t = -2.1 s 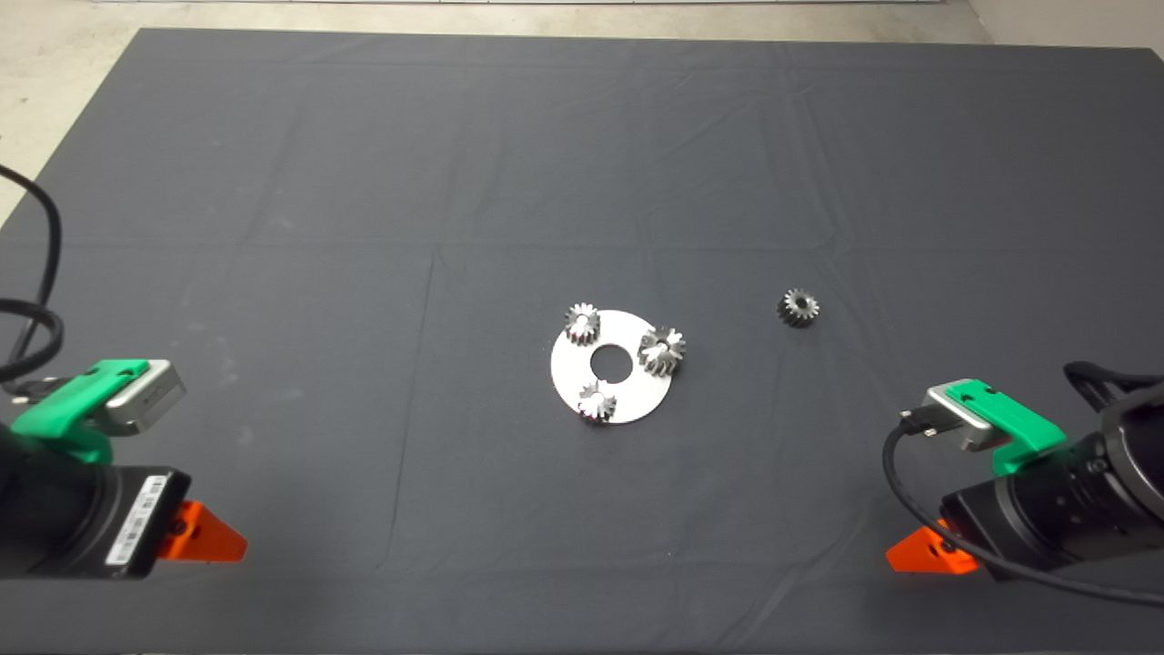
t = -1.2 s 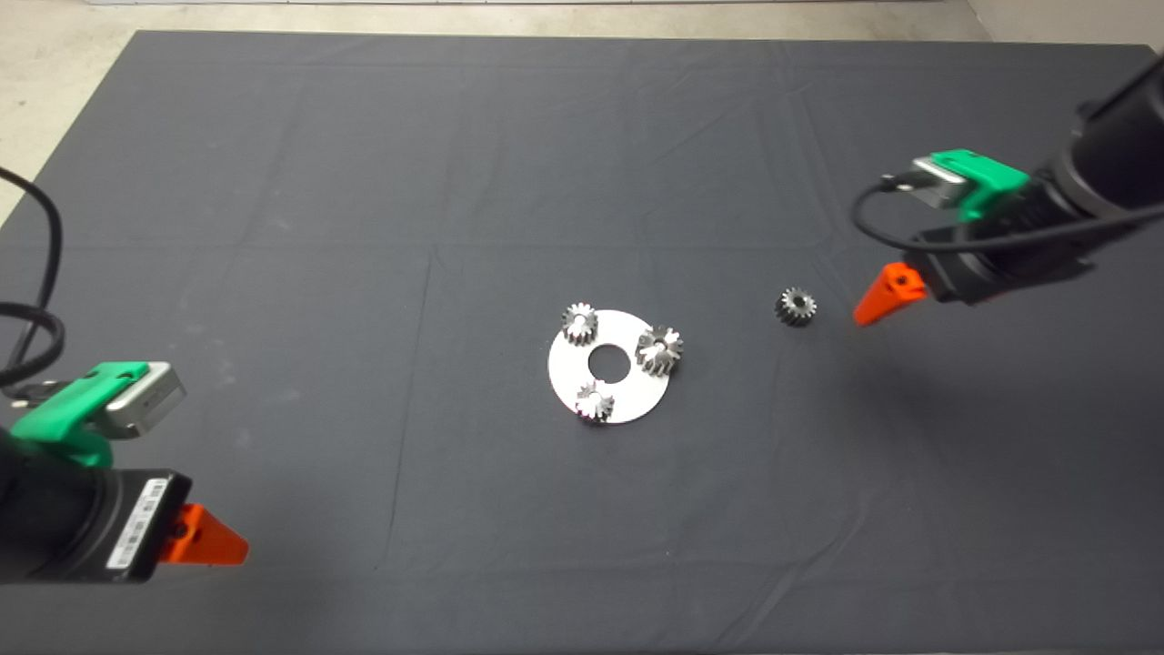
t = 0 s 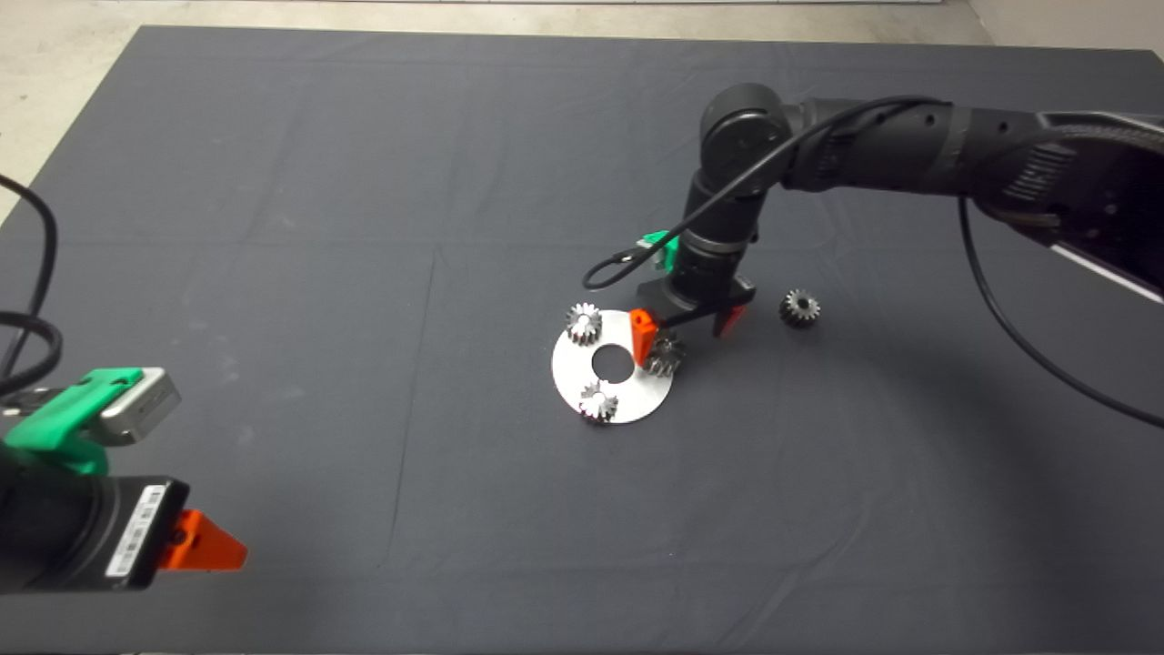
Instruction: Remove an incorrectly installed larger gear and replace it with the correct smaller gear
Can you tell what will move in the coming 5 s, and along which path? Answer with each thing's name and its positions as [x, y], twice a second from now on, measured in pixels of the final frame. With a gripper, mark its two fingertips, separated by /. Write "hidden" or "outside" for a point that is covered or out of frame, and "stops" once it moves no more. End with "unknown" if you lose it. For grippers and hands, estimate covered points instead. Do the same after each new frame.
larger metal gear: [660, 351] [660, 351] [660, 351] [660, 351] [660, 351] [660, 351] [660, 351] [658, 334] [732, 333] [872, 357] [1013, 381]
robot's left gripper: [133, 563]/[244, 556] [134, 561]/[245, 553] [136, 557]/[246, 548] [136, 557]/[246, 548] [136, 557]/[246, 548] [136, 557]/[246, 548] [136, 557]/[246, 548] [136, 556]/[247, 547] [138, 552]/[248, 543] [138, 552]/[248, 543] [159, 549]/[265, 544]
robot's right gripper: [646, 359]/[715, 337] [629, 362]/[695, 337] [629, 358]/[690, 336] [635, 356]/[685, 337] [639, 355]/[680, 339] [642, 356]/[674, 342] [643, 356]/[673, 343] [646, 348]/[674, 335] [651, 297]/[680, 283] [857, 250]/[890, 247] [1025, 372]/[1063, 374]

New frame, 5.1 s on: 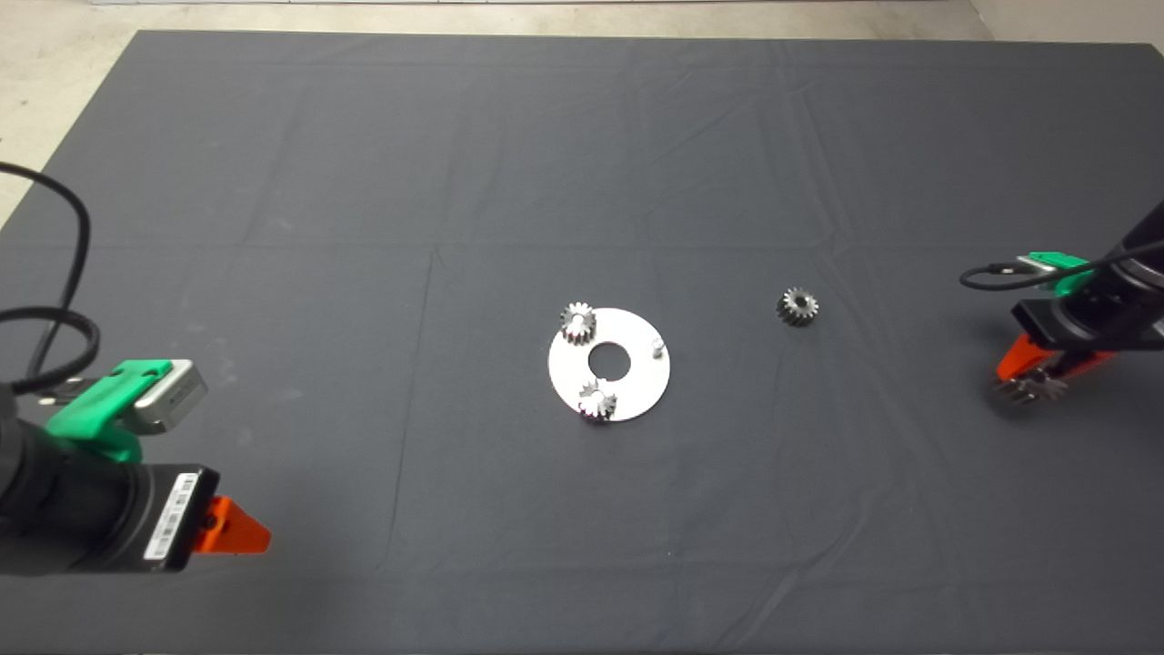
larger metal gear: [1031, 384] [1009, 386] [946, 383] [926, 377] stops
robot's left gripper: [161, 547]/[267, 542] [162, 547]/[268, 542] [162, 546]/[268, 541] [163, 545]/[269, 541] [163, 547]/[269, 542] [164, 550]/[269, 545] [172, 552]/[276, 547] [174, 551]/[278, 547] [193, 546]/[296, 542] stops
robot's right gripper: [1021, 376]/[1059, 377] [997, 379]/[1033, 377] [942, 377]/[981, 372] [887, 355]/[935, 346] [834, 199]/[897, 185] [769, 209]/[825, 206] [744, 261]/[796, 256] [767, 287]/[818, 282] [786, 293]/[837, 288] [783, 307]/[834, 300] [789, 333]/[841, 322]

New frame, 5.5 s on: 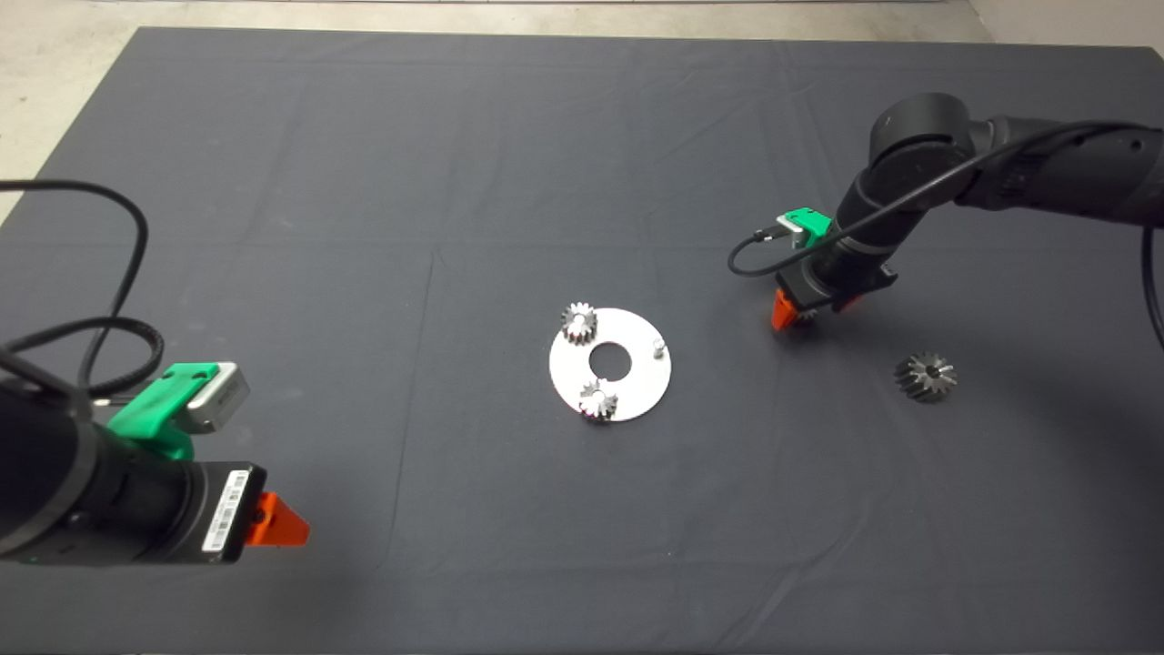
robot's right gripper: [785, 325]/[836, 311] [783, 319]/[833, 303] [783, 320]/[833, 304] [778, 320]/[826, 304] [774, 327]/[818, 313] [780, 313]/[818, 301] [779, 302]/[817, 289] [779, 302]/[817, 289] [783, 297]/[821, 285] [779, 304]/[817, 292] [776, 304]/[814, 293]

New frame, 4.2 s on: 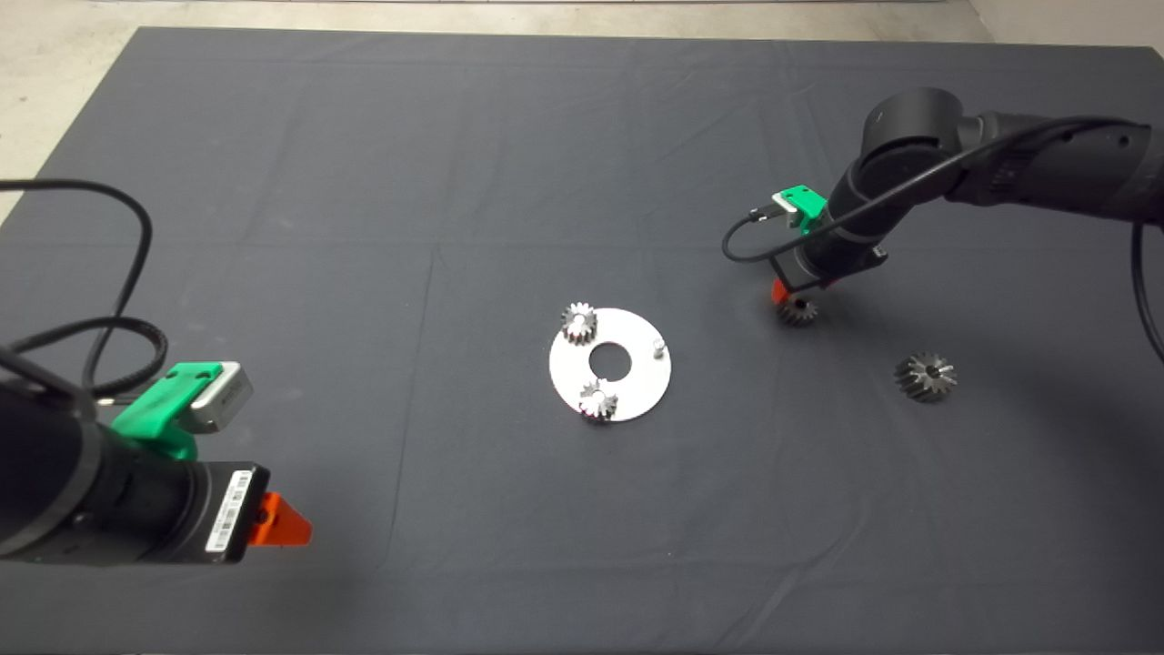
smaller metal gear: [798, 307] [798, 307] [798, 307] [798, 307] [798, 307] [798, 307] [798, 307] [798, 308] [797, 309] [796, 310] [801, 265]
robot's right gripper: [784, 298]/[822, 286] [779, 304]/[817, 292] [777, 305]/[815, 293] [778, 308]/[816, 296] [778, 309]/[816, 296] [782, 319]/[819, 306] [785, 318]/[823, 306] [780, 319]/[814, 308] [778, 318]/[808, 308] [780, 318]/[807, 309] [785, 284]/[811, 275]

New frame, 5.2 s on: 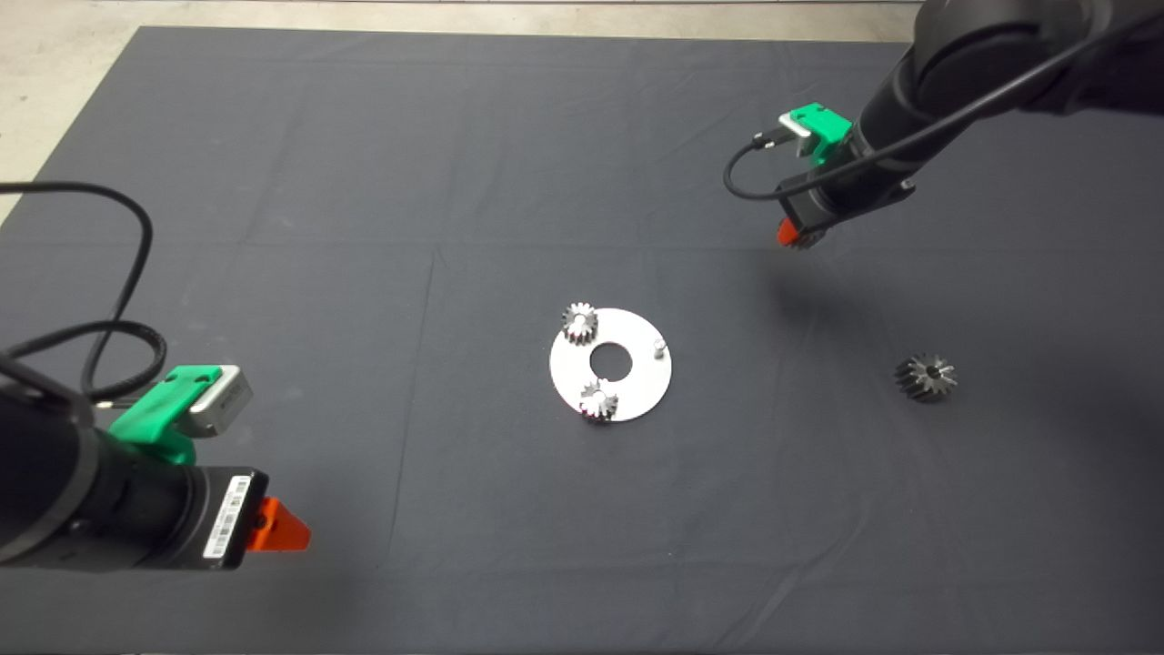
smaller metal gear: [806, 231] [818, 240] [779, 257] [737, 274] [702, 300] [692, 319] [688, 310] [677, 328] [673, 340] stops
robot's left gripper: [208, 543]/[308, 540] [208, 547]/[308, 544] [197, 560]/[299, 558] [192, 573]/[294, 573] [191, 575]/[293, 575] [191, 574]/[294, 574] [193, 570]/[295, 571] stops
robot's right gripper: [794, 241]/[821, 231] [805, 246]/[833, 237] [767, 268]/[793, 261] [710, 266]/[736, 257] [691, 308]/[716, 298] [683, 329]/[707, 319] [678, 313]/[703, 302] [670, 333]/[694, 321] [664, 347]/[687, 335] stops

